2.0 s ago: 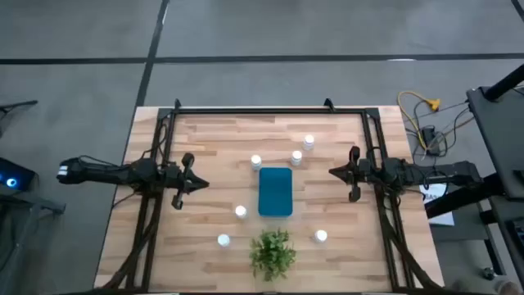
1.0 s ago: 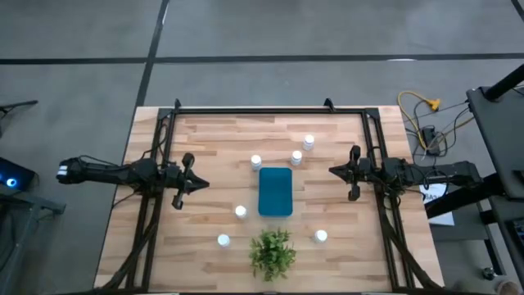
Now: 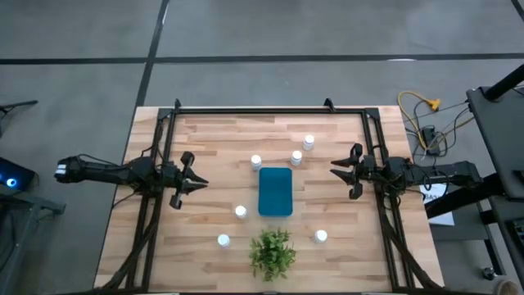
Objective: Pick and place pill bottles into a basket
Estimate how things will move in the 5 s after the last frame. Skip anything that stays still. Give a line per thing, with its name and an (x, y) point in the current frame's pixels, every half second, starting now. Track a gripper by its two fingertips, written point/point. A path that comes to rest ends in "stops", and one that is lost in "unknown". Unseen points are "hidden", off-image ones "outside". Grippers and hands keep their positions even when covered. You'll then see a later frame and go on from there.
robot's right gripper: (330, 169)/(330, 163) (332, 169)/(332, 160) (331, 152)/(334, 143) (320, 149)/(323, 138) (313, 152)/(320, 136) (314, 149)/(322, 135) (318, 128)/(326, 116) (315, 127)/(322, 117) (310, 132)/(316, 122) (307, 135)/(314, 123) (308, 140)/(316, 127)

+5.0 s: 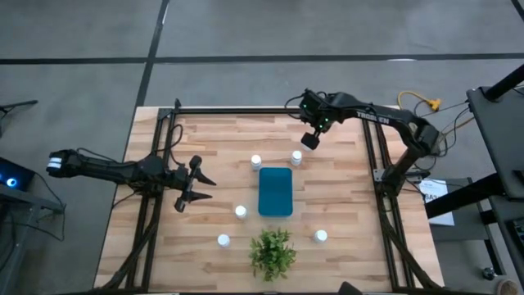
white pill bottle: (308, 143) (308, 143) (308, 143) (308, 143) (308, 143) (308, 143) (308, 143) hidden hidden hidden (284, 176)
robot's right gripper: (308, 140)/(316, 127) (306, 145)/(314, 132) (304, 148)/(312, 135) (304, 149)/(312, 136) (304, 147)/(310, 137) (303, 148)/(308, 139) (305, 149)/(309, 142) (307, 148)/(310, 143) (303, 142)/(306, 135) (291, 158)/(292, 151) (286, 179)/(286, 171)

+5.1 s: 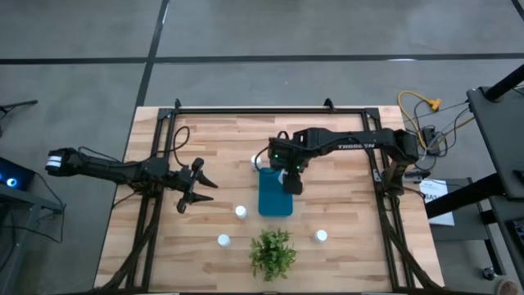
robot's right gripper: (285, 181)/(286, 173) (284, 184)/(285, 176) (284, 179)/(286, 172) (285, 182)/(285, 175) (285, 183)/(286, 174) (285, 184)/(287, 173) (281, 176)/(283, 166) (296, 166)/(299, 155) (302, 169)/(305, 159) (302, 162)/(306, 152) (302, 154)/(308, 140)

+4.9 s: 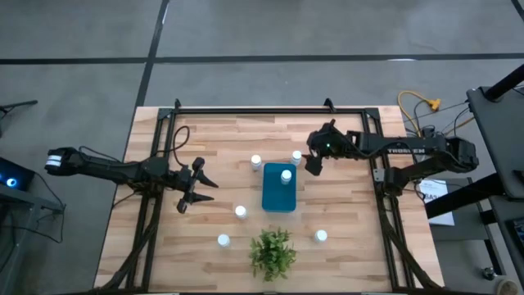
white pill bottle: (296, 158) (296, 158) (296, 158) (296, 158) (296, 158) (296, 158) (296, 158) (297, 157) (300, 152) (293, 170) (290, 185)
robot's right gripper: (302, 155)/(308, 142) (297, 154)/(304, 140) (293, 162)/(299, 148) (292, 162)/(298, 149) (291, 163)/(296, 151) (291, 161)/(295, 150) (291, 161)/(294, 153) (291, 160)/(293, 153) (294, 157)/(296, 150) (289, 178)/(288, 170) (287, 192)/(286, 185)

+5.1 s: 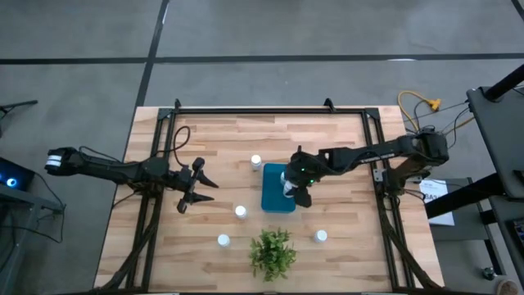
robot's right gripper: (285, 194)/(285, 186) (283, 198)/(282, 191) (283, 198)/(283, 191) (286, 197)/(286, 190) (288, 195)/(288, 187) (288, 194)/(288, 186) (287, 195)/(288, 185) (280, 191)/(280, 183) (283, 184)/(283, 183) (292, 170)/(292, 170) (304, 183)/(304, 183)

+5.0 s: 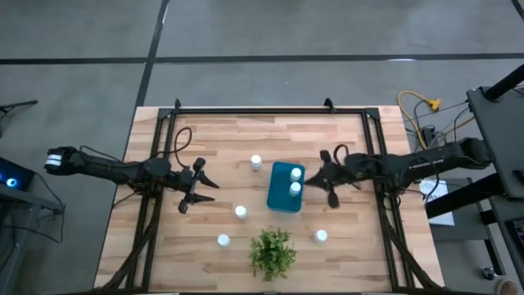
robot's right gripper: (304, 183)/(304, 183) (315, 187)/(315, 187) (317, 187)/(317, 187) (318, 192)/(318, 192) (321, 205)/(321, 205) (322, 223)/(322, 223) (324, 223)/(324, 220) (321, 234)/(322, 221) (326, 240)/(330, 224) (323, 240)/(328, 222) (321, 240)/(326, 222)

